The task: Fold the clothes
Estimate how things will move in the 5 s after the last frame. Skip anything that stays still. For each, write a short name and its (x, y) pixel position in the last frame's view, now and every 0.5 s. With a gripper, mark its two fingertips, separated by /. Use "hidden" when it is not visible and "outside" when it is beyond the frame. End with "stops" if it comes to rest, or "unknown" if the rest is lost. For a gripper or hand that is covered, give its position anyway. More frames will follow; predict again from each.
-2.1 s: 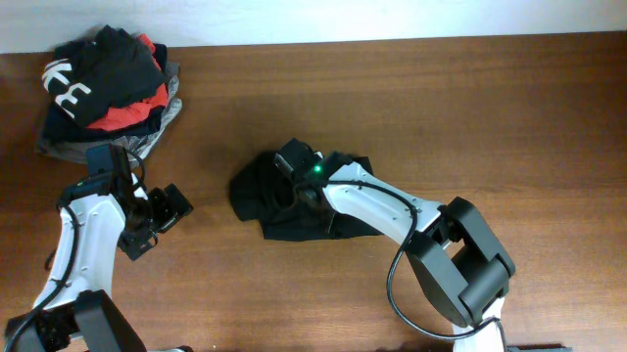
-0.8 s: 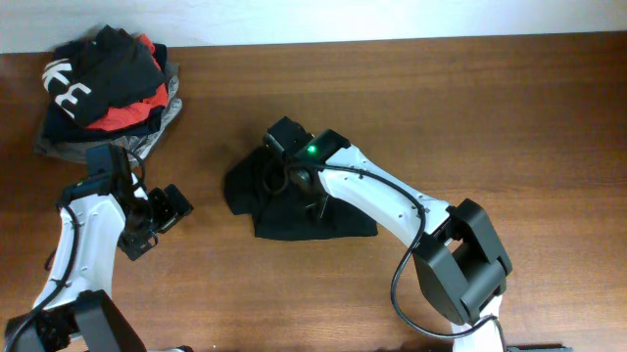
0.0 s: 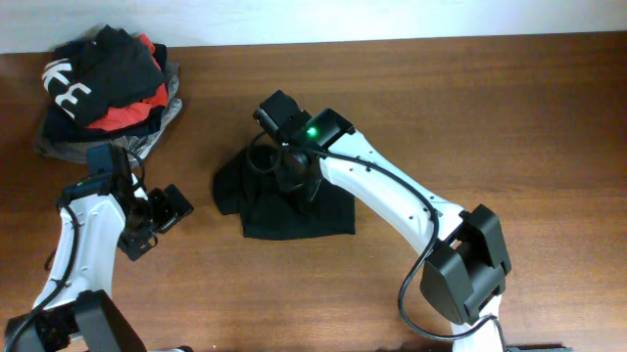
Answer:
black shirt with small white logo: (286, 195) (283, 195) (276, 194) (272, 194) (271, 193) (271, 193) (271, 192) (271, 190) (282, 186) (301, 179) (317, 174)
robot's left gripper: (152, 246)/(188, 214) (152, 246)/(188, 214) (152, 248)/(188, 215) (153, 249)/(189, 216) (153, 248)/(189, 216) (152, 248)/(188, 216) (138, 257)/(172, 221) (130, 263)/(163, 225) stops
robot's right gripper: (297, 172)/(297, 172) (284, 168)/(284, 168) (254, 191)/(254, 191) (227, 183)/(244, 179) (260, 166)/(269, 165) (231, 192)/(257, 183) (231, 201)/(254, 194) (227, 204)/(249, 197) (263, 201)/(264, 201) (298, 169)/(298, 169) (373, 154)/(374, 154)

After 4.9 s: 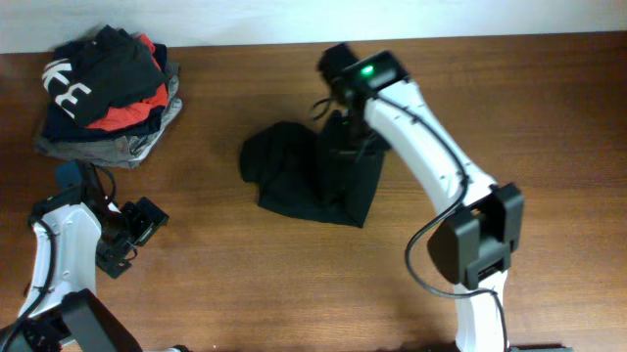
black shirt with small white logo: (315, 173) (332, 175) (355, 174) (365, 175) (365, 175) (365, 175) (365, 175) (369, 175) (386, 178) (337, 178) (275, 173)
robot's left gripper: (132, 265)/(164, 227) (132, 265)/(164, 227) (132, 265)/(164, 227) (135, 262)/(167, 224) (193, 218)/(229, 197) (247, 188)/(279, 179) (254, 165)/(284, 157) (283, 158)/(313, 154) (311, 170)/(311, 170) (256, 174)/(257, 173) (190, 161)/(191, 161)
robot's right gripper: (357, 155)/(357, 155) (416, 158)/(417, 158) (443, 158)/(451, 159) (493, 173)/(504, 176) (463, 164)/(511, 177) (455, 154)/(498, 169) (454, 154)/(497, 169) (454, 154)/(497, 168) (453, 154)/(496, 168) (453, 155)/(495, 169) (441, 153)/(484, 164)

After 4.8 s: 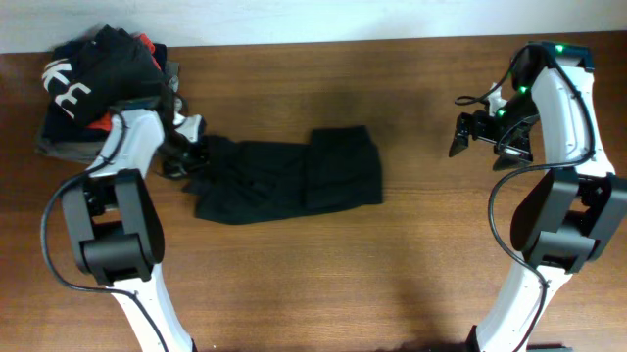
black shirt with small white logo: (287, 177) (257, 168) (286, 171) (298, 170) (304, 176) stops
robot's left gripper: (208, 173)/(210, 173) (189, 139)/(191, 139) (258, 141)/(259, 142) (295, 141)/(296, 142) (287, 138)/(332, 152) (241, 122)/(290, 127) (204, 159)/(237, 151) (218, 177)/(249, 169) (226, 164)/(258, 159) (240, 170)/(277, 164) (257, 180)/(288, 172)
robot's right gripper: (449, 154)/(491, 168) (437, 151)/(481, 162) (437, 151)/(481, 162) (432, 167)/(474, 178) (431, 166)/(472, 178) (416, 148)/(445, 161) (327, 167)/(327, 167) (313, 183)/(313, 183) (334, 180)/(337, 180) (331, 146)/(362, 142) (333, 149)/(363, 144)

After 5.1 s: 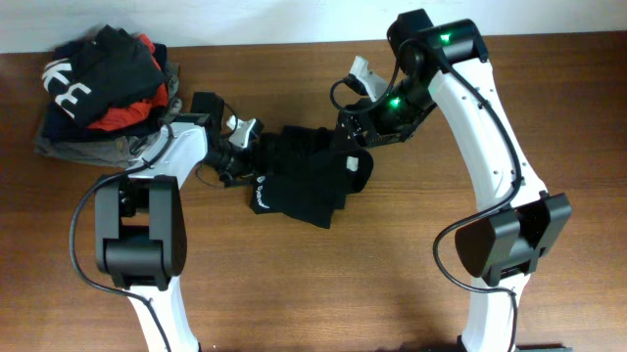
black shirt with small white logo: (308, 176) (310, 171) (282, 122) (205, 83) (151, 60) (114, 49) (91, 56) (88, 62) (84, 65) (88, 65) (94, 65)
robot's left gripper: (258, 180)/(289, 171) (278, 171)/(278, 171) (254, 115)/(256, 114) (176, 65)/(179, 65) (113, 43)/(116, 42) (80, 59)/(83, 58) (45, 79)/(49, 78) (19, 98)/(62, 82) (14, 46)/(15, 45) (82, 50)/(82, 50) (105, 44)/(123, 38)
robot's right gripper: (333, 149)/(363, 144) (333, 149)/(364, 144) (340, 153)/(372, 147) (341, 153)/(373, 147) (341, 153)/(373, 147) (341, 153)/(374, 147) (341, 153)/(374, 147) (340, 153)/(374, 147) (341, 153)/(374, 147) stops

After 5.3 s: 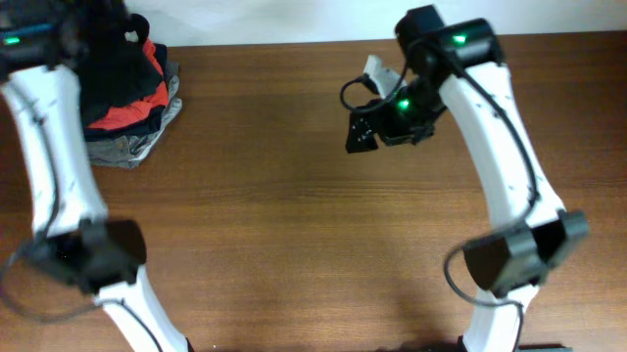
robot's left gripper: (62, 11)/outside (104, 104)/(161, 94) (185, 176)/(246, 199) (215, 222)/(268, 251) (232, 229)/(279, 249) (237, 228)/(283, 246) stops
robot's right gripper: (349, 149)/(385, 142) (389, 194)/(436, 169) (454, 294)/(506, 274) (458, 284)/(514, 276) (450, 281)/(507, 274) (450, 281)/(507, 274) (463, 271)/(521, 275) (520, 249)/(580, 267) (492, 200)/(545, 212) (479, 195)/(528, 204) (454, 205)/(505, 209)

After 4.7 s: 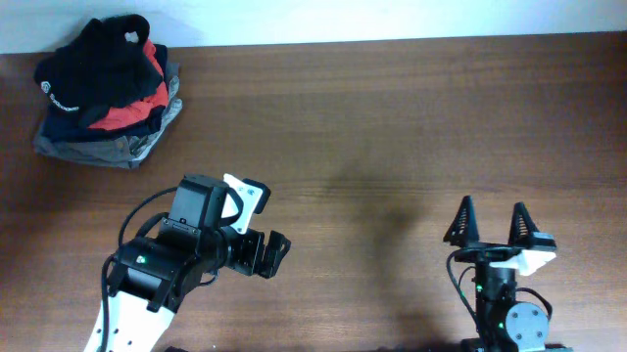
robot's left gripper: (240, 229)/(286, 244) (240, 228)/(286, 244) (240, 228)/(286, 244) (240, 230)/(285, 246) (217, 225)/(265, 242) (191, 205)/(244, 225) (186, 213)/(238, 229) (178, 213)/(233, 227) (174, 216)/(229, 226) stops
robot's right gripper: (467, 198)/(517, 203) (449, 209)/(499, 213) stops

